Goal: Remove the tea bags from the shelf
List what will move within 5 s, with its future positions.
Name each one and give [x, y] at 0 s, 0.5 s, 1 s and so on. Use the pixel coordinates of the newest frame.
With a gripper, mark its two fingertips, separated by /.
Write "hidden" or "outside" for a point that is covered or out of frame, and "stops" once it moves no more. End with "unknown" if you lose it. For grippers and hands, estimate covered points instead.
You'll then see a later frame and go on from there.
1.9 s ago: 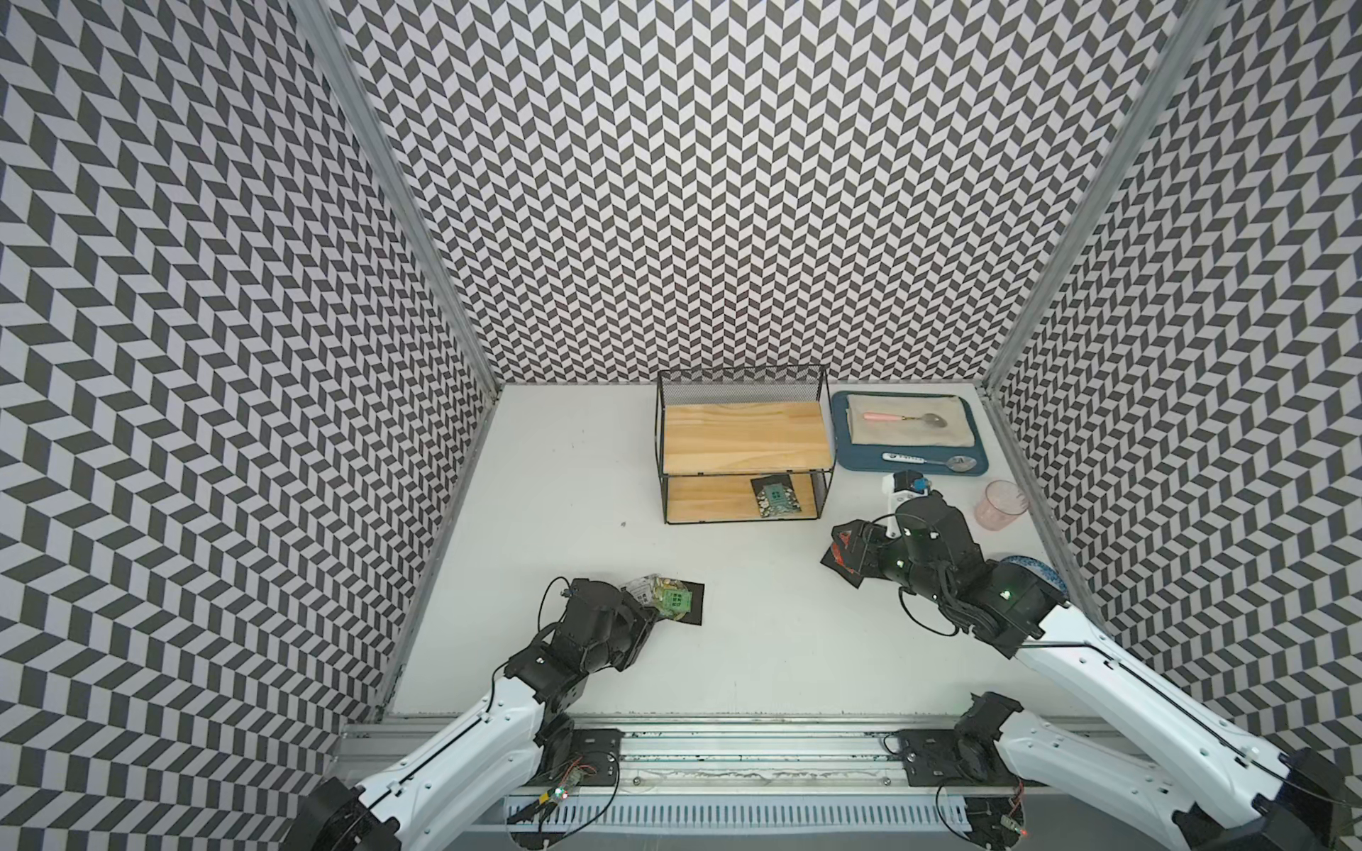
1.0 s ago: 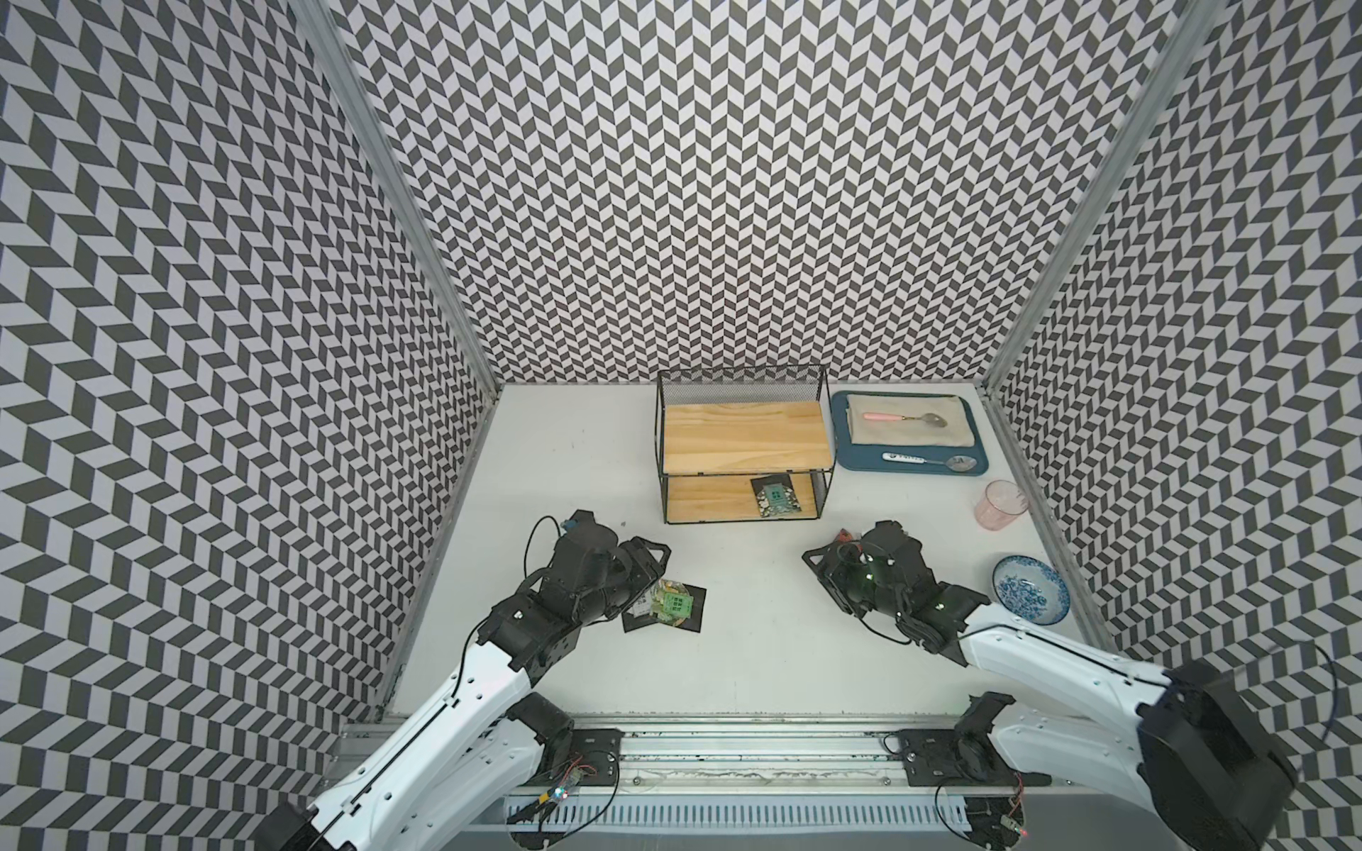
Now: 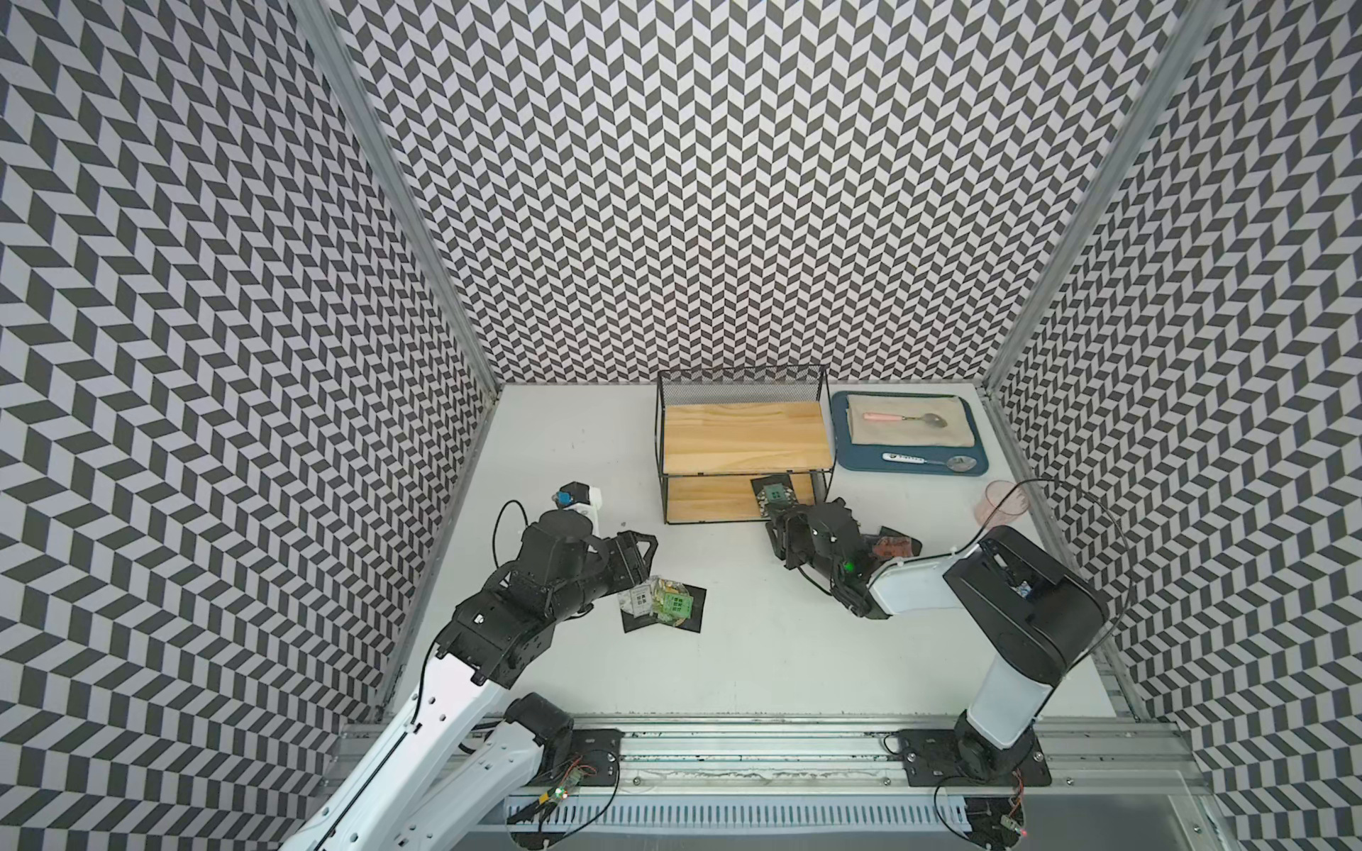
robot's right gripper: [767, 505]/[767, 523] [766, 513]/[766, 528] [761, 508]/[761, 518] [762, 514]/[762, 517] [767, 519]/[767, 520] [773, 509]/[794, 529] [768, 517]/[803, 523] [752, 500]/[797, 505] [751, 500]/[797, 503] [748, 495]/[781, 495] [761, 500]/[769, 500]

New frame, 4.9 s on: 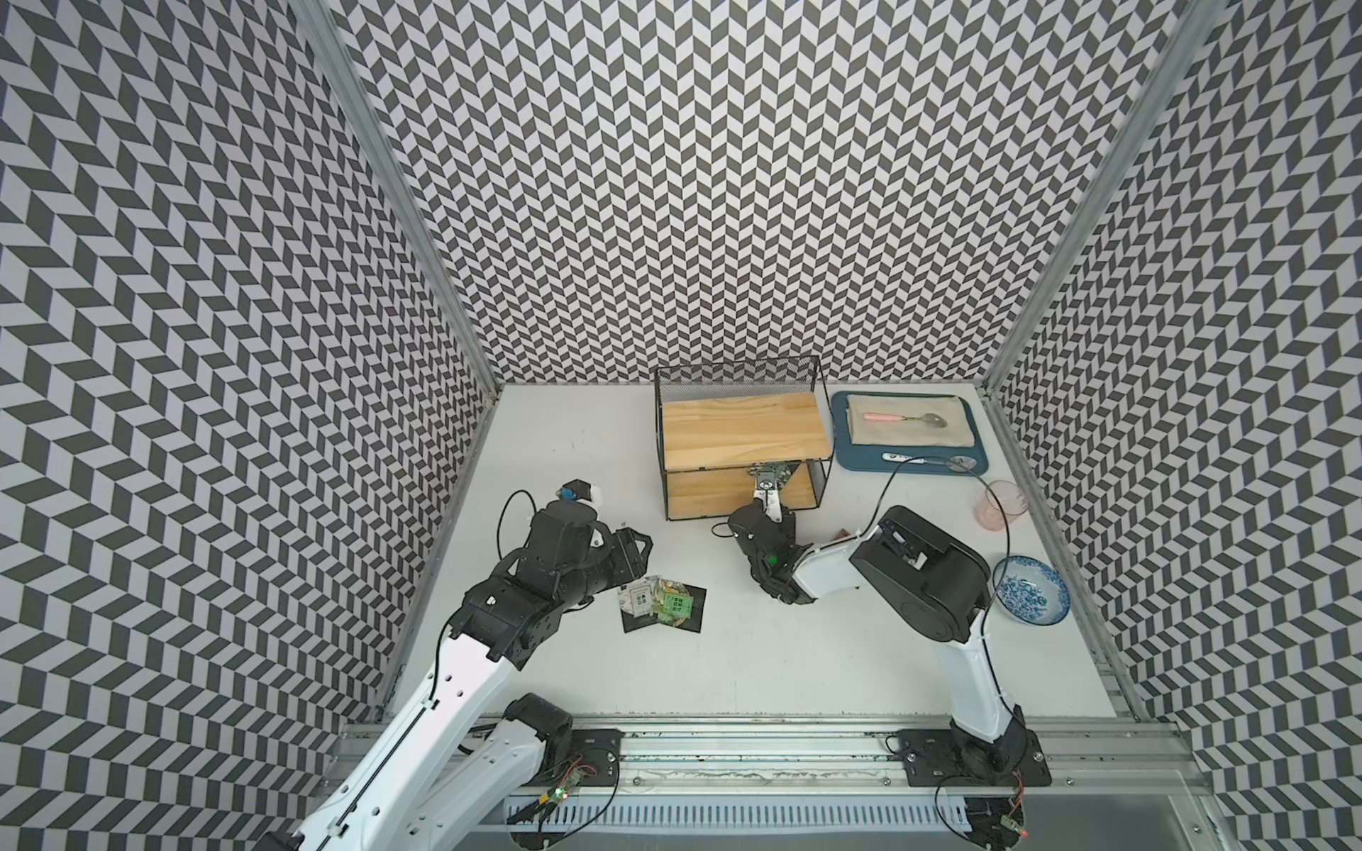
robot's left gripper: [624, 552]/[651, 542] [626, 548]/[653, 538] [634, 495]/[667, 478] [629, 404]/[660, 388] [635, 415]/[664, 406] stops
robot's right gripper: [761, 499]/[769, 499] [768, 514]/[796, 514] [765, 509]/[790, 518] [767, 509]/[787, 526] [776, 506]/[782, 532] [774, 486]/[770, 510] [774, 479]/[767, 503] [772, 469]/[764, 493] [769, 467]/[763, 485] [771, 474]/[767, 483] [775, 479]/[775, 479]

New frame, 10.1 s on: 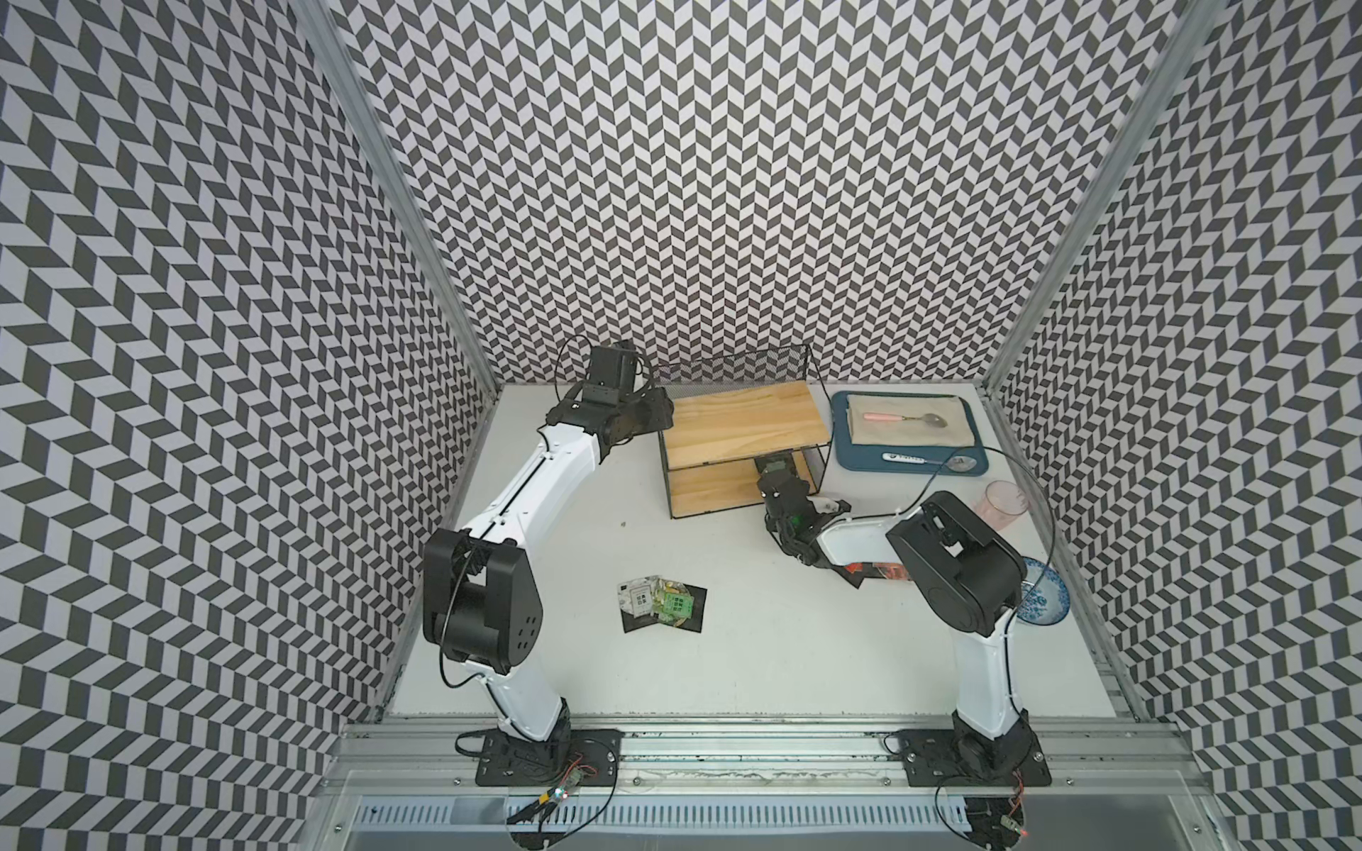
robot's right gripper: [779, 486]/[778, 488] [789, 478]/[784, 496] [800, 481]/[799, 501] [783, 480]/[791, 497] [770, 472]/[809, 481] [764, 482]/[806, 481] [761, 490]/[802, 489] [753, 483]/[770, 504] [753, 459]/[771, 479] [760, 488]/[801, 486] [743, 477]/[786, 472]

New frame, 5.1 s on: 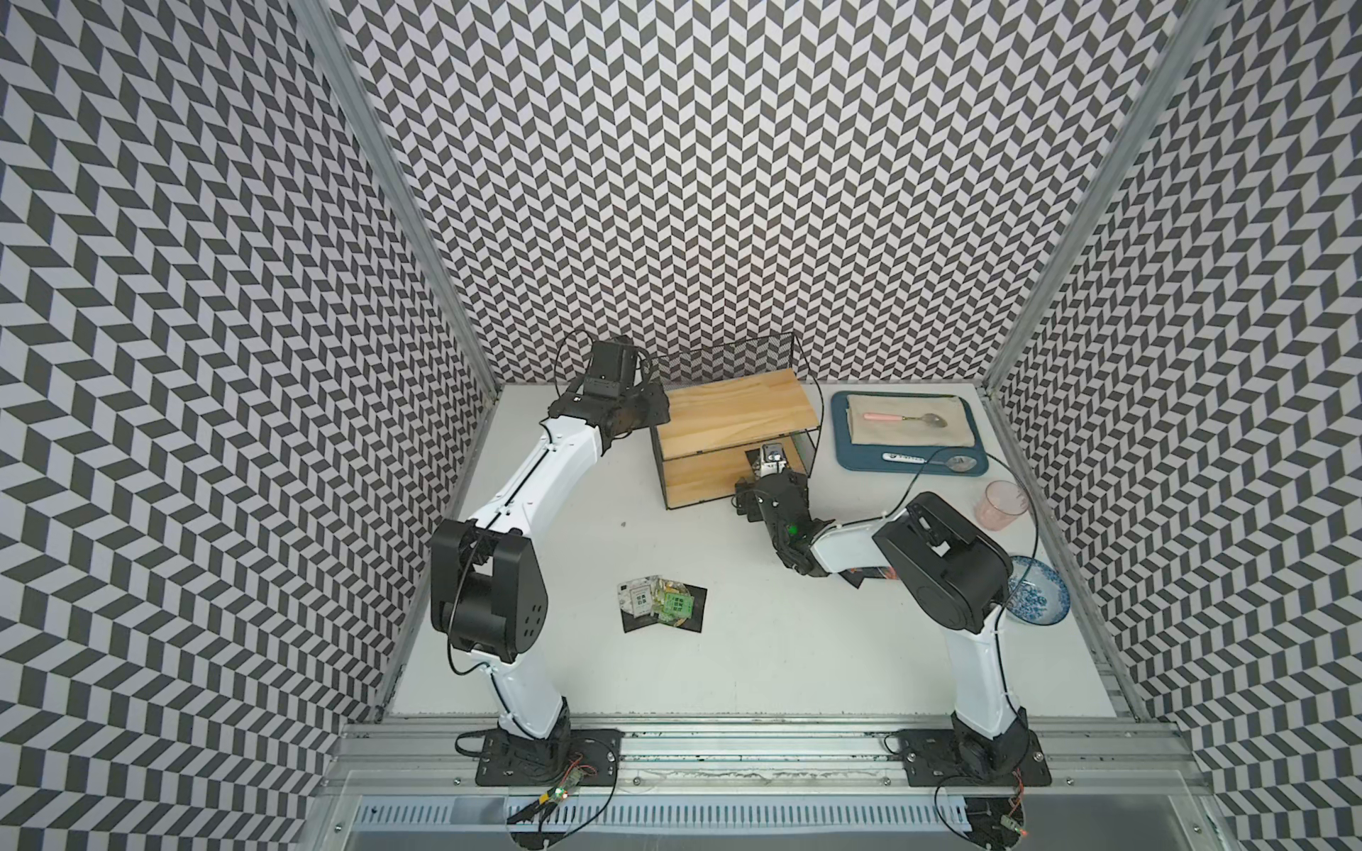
teal tea bag: [766, 464] [768, 464] [768, 464] [768, 464] [768, 464] [767, 461] [765, 459] [765, 457] [770, 461] [795, 482] [841, 507]
robot's right gripper: [742, 478]/[785, 473] [754, 485]/[775, 482] [764, 484]/[778, 483] [777, 460]/[785, 476] [779, 474]/[783, 492] [778, 468]/[782, 488] [772, 466]/[774, 481] [774, 473]/[776, 480] [778, 476]/[778, 476] [800, 496]/[800, 497] [846, 508]/[846, 508]

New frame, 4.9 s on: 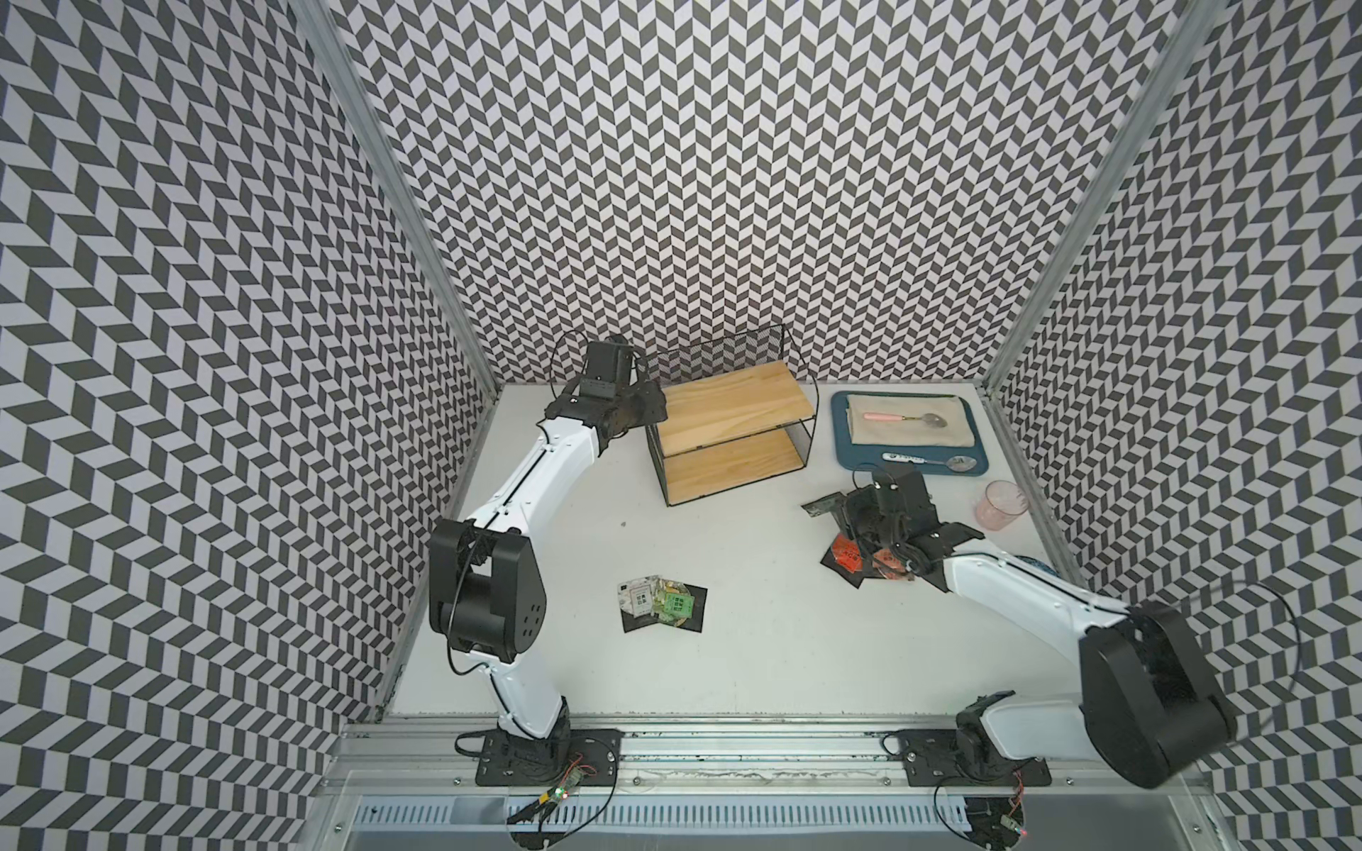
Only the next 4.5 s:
teal tea bag: [826, 504] [902, 519] [892, 581] [892, 594] stops
robot's left gripper: [635, 405]/[663, 399] [627, 417]/[658, 410] [615, 419]/[650, 410] [601, 467]/[651, 449] [571, 524]/[628, 510] [550, 514]/[605, 507] [542, 495]/[596, 489] stops
robot's right gripper: [833, 508]/[833, 509] [905, 529]/[905, 530] [897, 606]/[900, 617] [900, 504]/[931, 546] [914, 485]/[966, 501] [911, 519]/[969, 527] [909, 496]/[965, 501] [912, 480]/[968, 488] stops

